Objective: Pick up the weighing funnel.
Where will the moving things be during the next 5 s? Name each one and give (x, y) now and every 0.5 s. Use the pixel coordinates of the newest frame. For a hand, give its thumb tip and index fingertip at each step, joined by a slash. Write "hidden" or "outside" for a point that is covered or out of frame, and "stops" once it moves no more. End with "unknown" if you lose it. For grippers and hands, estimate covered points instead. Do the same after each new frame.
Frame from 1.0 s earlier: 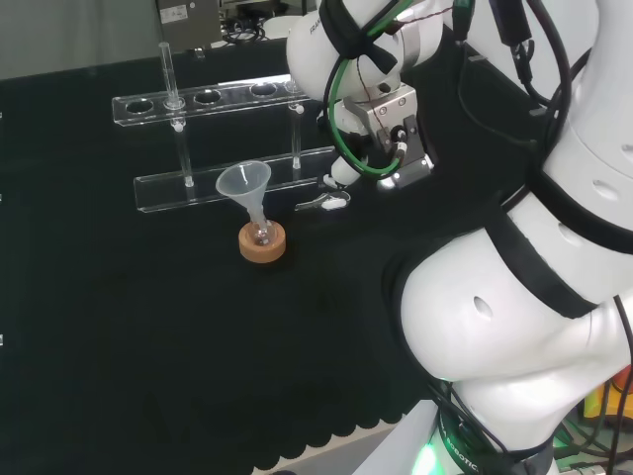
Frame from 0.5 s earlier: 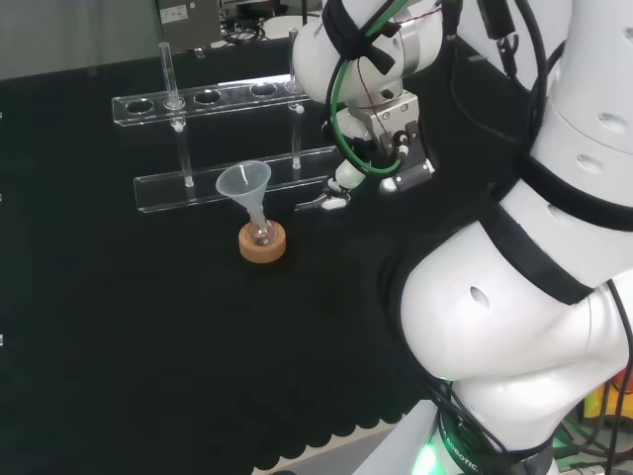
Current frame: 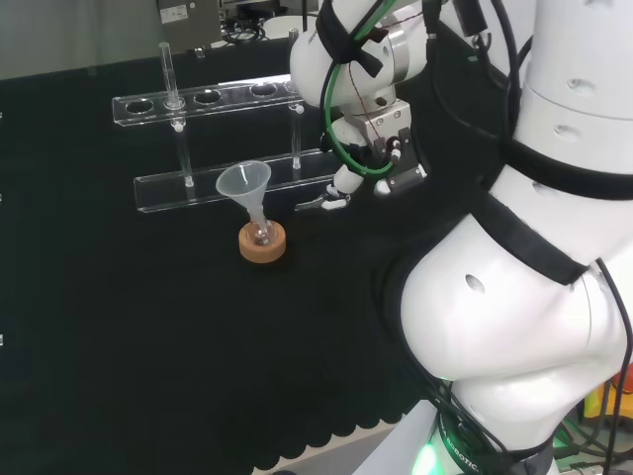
five-fingered robot hand: (329, 197)/(342, 167) (329, 201)/(342, 171) (329, 208)/(341, 179) (328, 215)/(338, 185) (328, 216)/(338, 186) stops

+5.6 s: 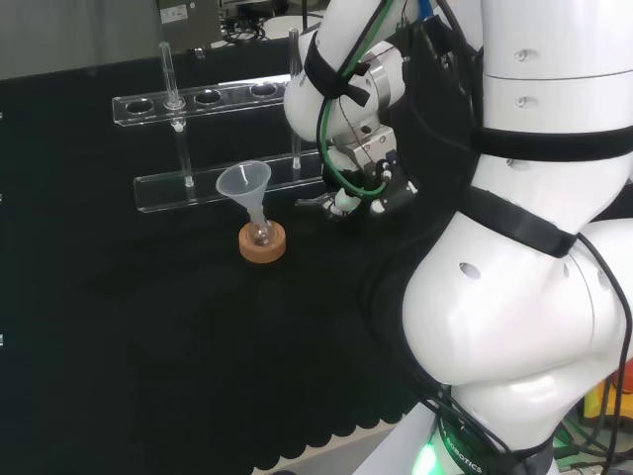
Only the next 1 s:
clear glass weighing funnel: (325, 200) (333, 185) (338, 173)
five-fingered robot hand: (330, 215)/(339, 192) (340, 198)/(348, 175) (347, 184)/(355, 161)

